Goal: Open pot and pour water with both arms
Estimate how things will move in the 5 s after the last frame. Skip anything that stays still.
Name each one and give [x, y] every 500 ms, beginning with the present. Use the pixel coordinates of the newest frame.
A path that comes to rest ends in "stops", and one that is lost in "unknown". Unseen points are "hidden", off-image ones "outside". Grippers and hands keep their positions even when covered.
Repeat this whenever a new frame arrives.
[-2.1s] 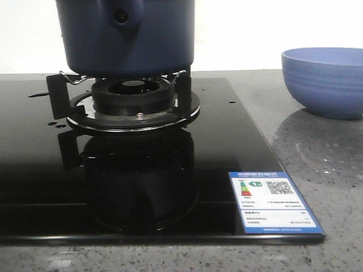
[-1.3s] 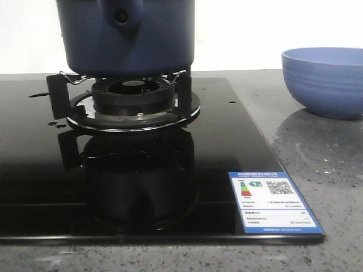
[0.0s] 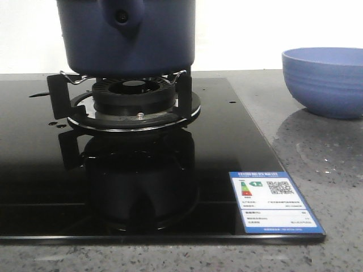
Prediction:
light blue bowl: [326, 82] [326, 82] [326, 82] [326, 82] [326, 82] [325, 77] [324, 51] hidden hidden hidden hidden

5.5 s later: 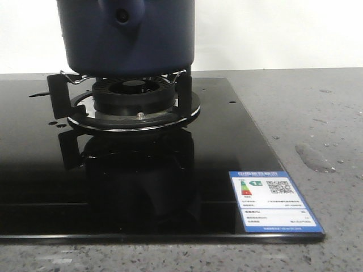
light blue bowl: hidden hidden hidden hidden hidden hidden hidden [347, 29] [346, 83] [346, 89] [346, 89]

